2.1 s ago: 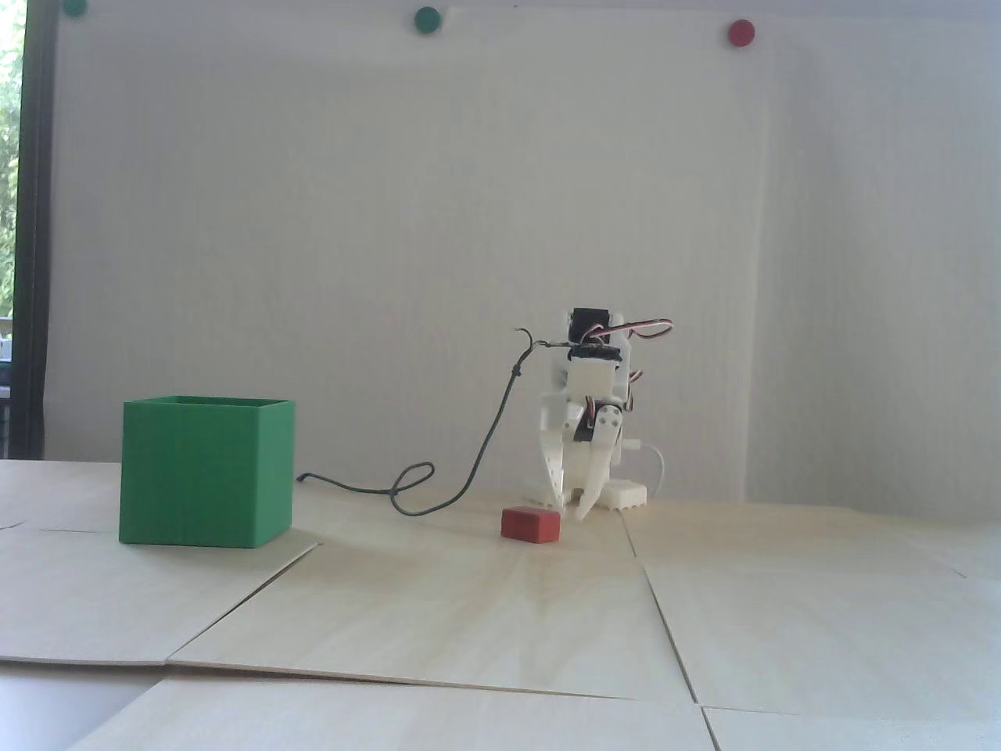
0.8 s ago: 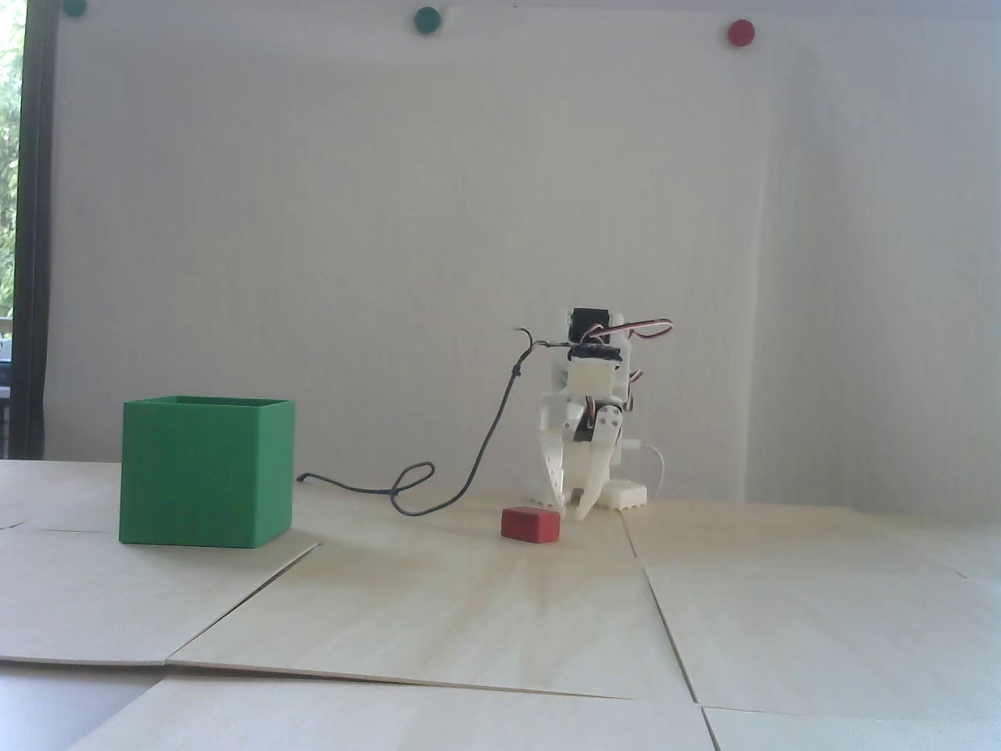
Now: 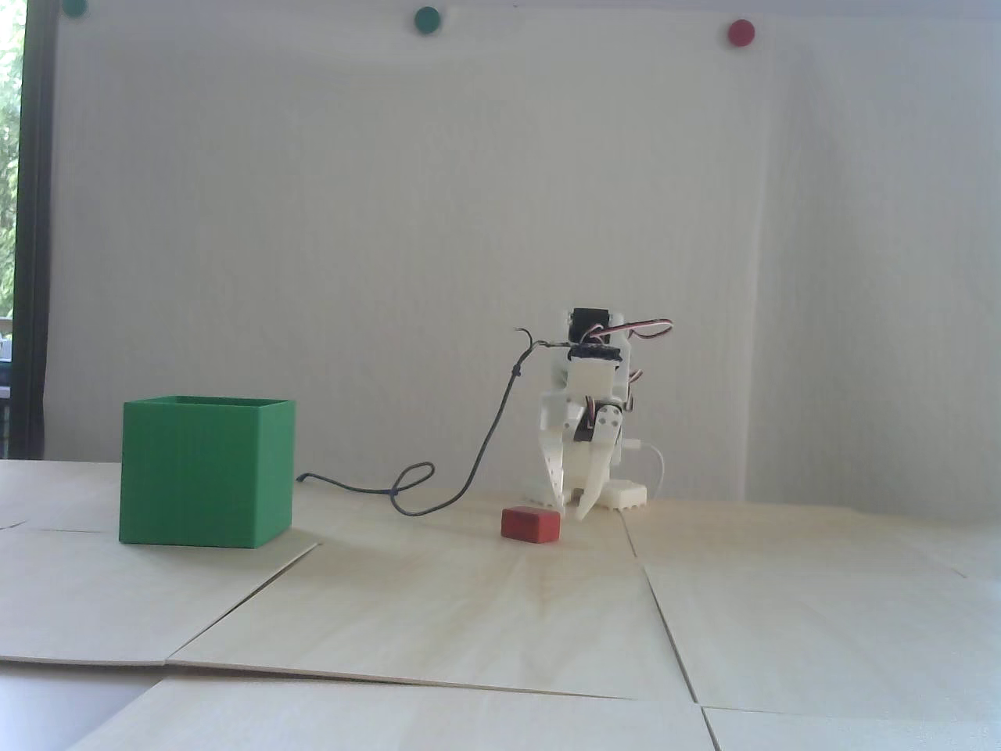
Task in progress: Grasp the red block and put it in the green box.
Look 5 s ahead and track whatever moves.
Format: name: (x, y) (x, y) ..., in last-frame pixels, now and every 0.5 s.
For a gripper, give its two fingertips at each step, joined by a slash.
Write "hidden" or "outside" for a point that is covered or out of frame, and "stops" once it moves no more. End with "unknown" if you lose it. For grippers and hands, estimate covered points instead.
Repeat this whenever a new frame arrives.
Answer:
gripper: (571, 505)/(571, 505) (571, 505)/(571, 505) (588, 506)/(588, 506) (602, 455)/(602, 455) (613, 411)/(613, 411) (593, 491)/(593, 491) (533, 493)/(533, 493) (510, 489)/(542, 486) (528, 521)/(570, 522) (528, 510)/(569, 512) (562, 532)/(597, 537)

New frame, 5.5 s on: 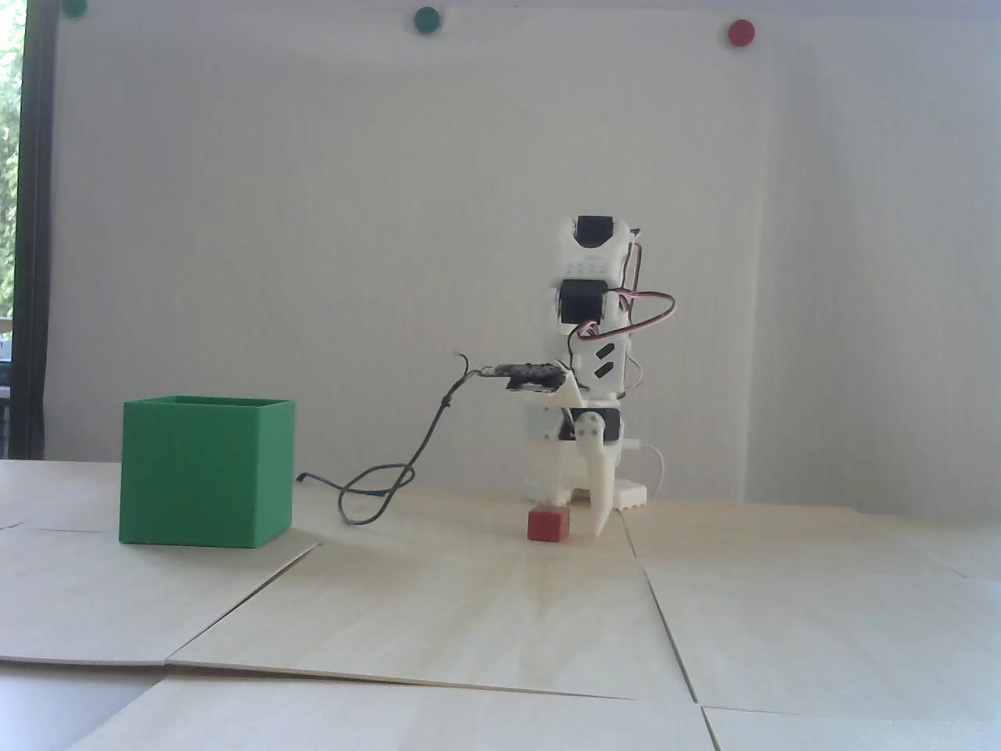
red block: (547, 524) (547, 524) (547, 524) (547, 524) (547, 524) (542, 522) (524, 505) (431, 399) hidden hidden hidden
gripper: (563, 531)/(578, 533) (554, 526)/(604, 532) (545, 525)/(593, 531) (546, 529)/(584, 534) (530, 528)/(567, 530) (530, 527)/(539, 528) (527, 515)/(535, 516) (430, 377)/(434, 374) (295, 354)/(295, 349) (227, 335)/(225, 327) (247, 371)/(235, 353)

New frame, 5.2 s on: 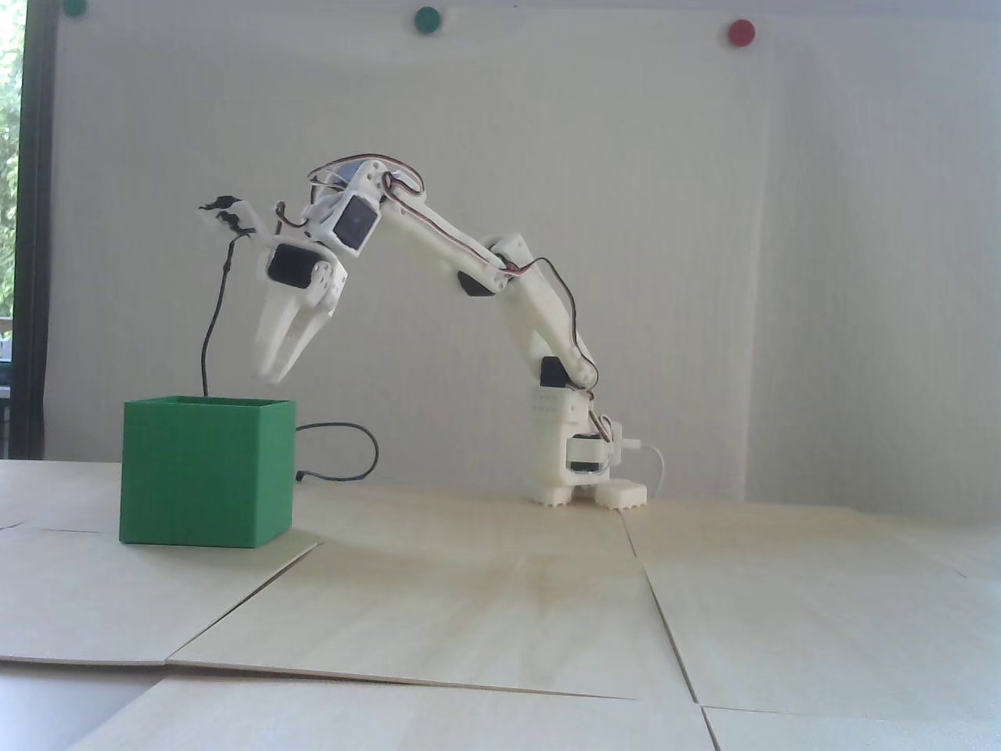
gripper: (261, 378)/(259, 374) (353, 366)/(354, 366) (506, 385)/(506, 385) (563, 487)/(564, 487) (566, 515)/(566, 515) stops

